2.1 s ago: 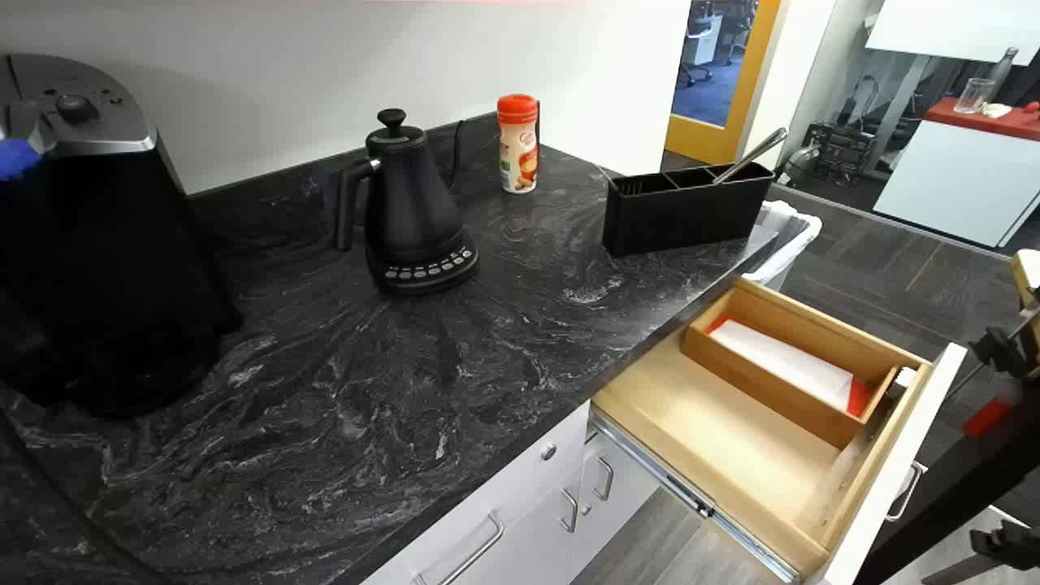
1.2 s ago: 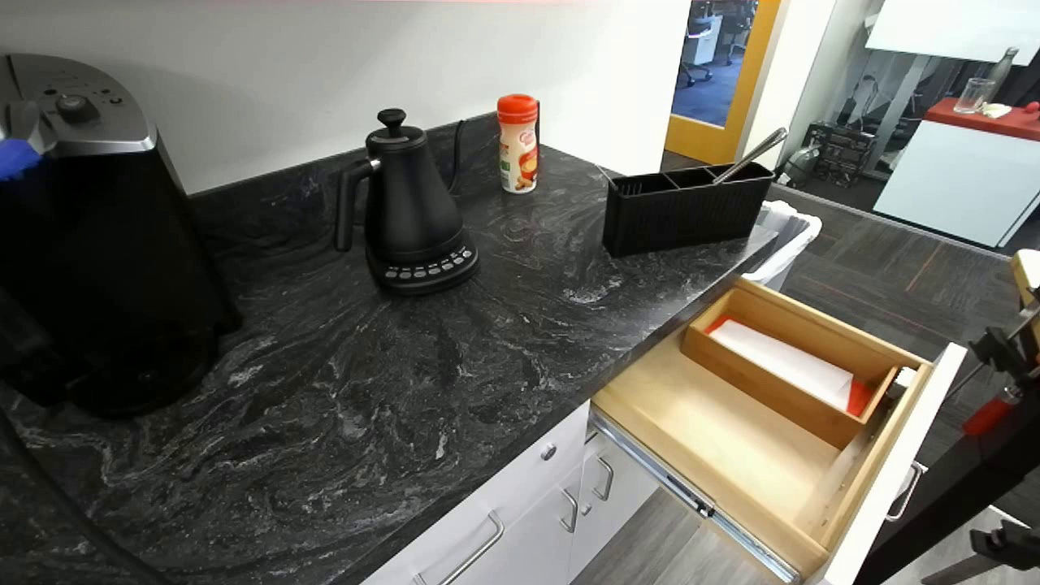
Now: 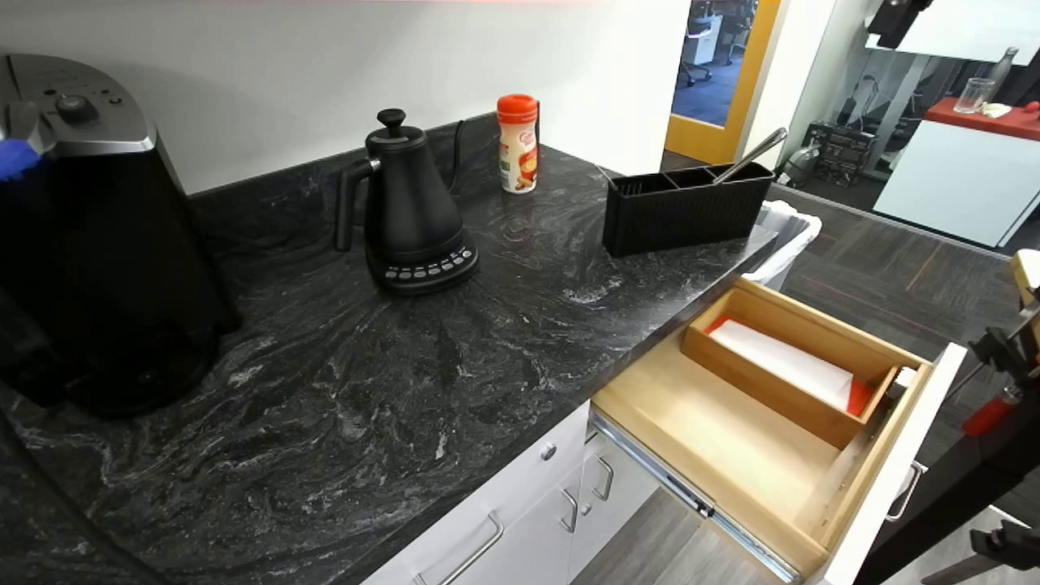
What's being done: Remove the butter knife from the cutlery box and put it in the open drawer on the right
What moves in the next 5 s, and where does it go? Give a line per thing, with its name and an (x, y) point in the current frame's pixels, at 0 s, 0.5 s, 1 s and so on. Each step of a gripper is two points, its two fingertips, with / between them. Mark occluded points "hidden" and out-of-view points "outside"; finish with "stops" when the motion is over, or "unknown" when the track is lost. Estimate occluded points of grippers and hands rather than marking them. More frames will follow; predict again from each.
silver butter knife: (726, 174) (726, 174) (726, 174) (726, 174) (726, 174) (726, 174) (717, 172) (715, 172) (715, 149) (742, 91) (798, 66)
gripper: (882, 48)/(874, 37) (822, 92)/(802, 84) (789, 118)/(762, 109) (776, 135)/(743, 121) (771, 160)/(737, 143) (756, 167)/(732, 155) (741, 169)/(735, 167) (740, 169)/(737, 168) (740, 141)/(737, 141) (783, 35)/(780, 34) outside

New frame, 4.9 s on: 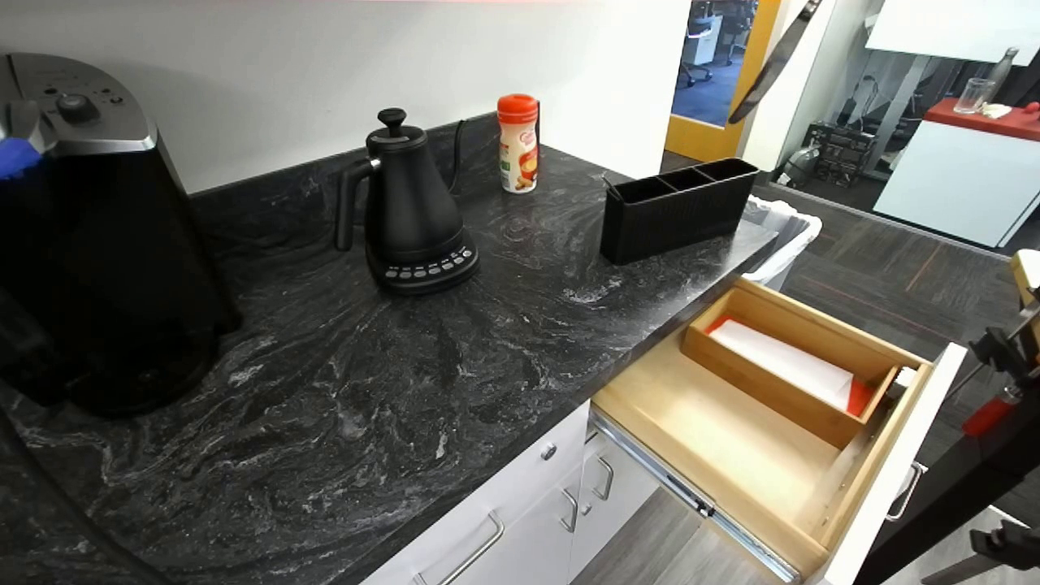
silver butter knife: (783, 47) (840, 119) (897, 192) (843, 233) (813, 191) (818, 186) (832, 225) (846, 264) (856, 287) stops
gripper: outside (1006, 62)/(1005, 62) (977, 153)/(975, 155) (873, 204)/(869, 207) (838, 153)/(833, 156) (834, 153)/(827, 156) (812, 215)/(803, 218) (826, 245)/(816, 247) (869, 277)/(859, 280) (879, 267)/(869, 269) (867, 263)/(858, 266)

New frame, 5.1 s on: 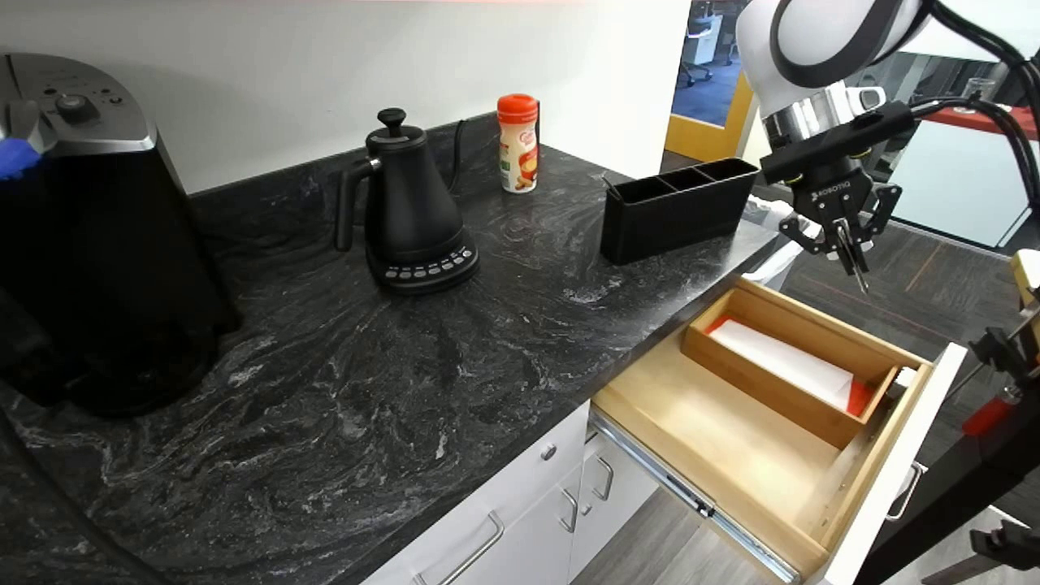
silver butter knife: (860, 281) (835, 303) (813, 323) (802, 329) (795, 331) (789, 331) (788, 332) (790, 380) hidden hidden hidden
gripper: (860, 270)/(851, 272) (820, 294)/(812, 296) (808, 301)/(800, 302) (814, 300)/(794, 303) (833, 293)/(775, 301) (841, 286)/(767, 297) (841, 283)/(767, 295) (836, 276)/(762, 285) (829, 272)/(756, 281) (799, 228)/(727, 238) (786, 203)/(708, 211)

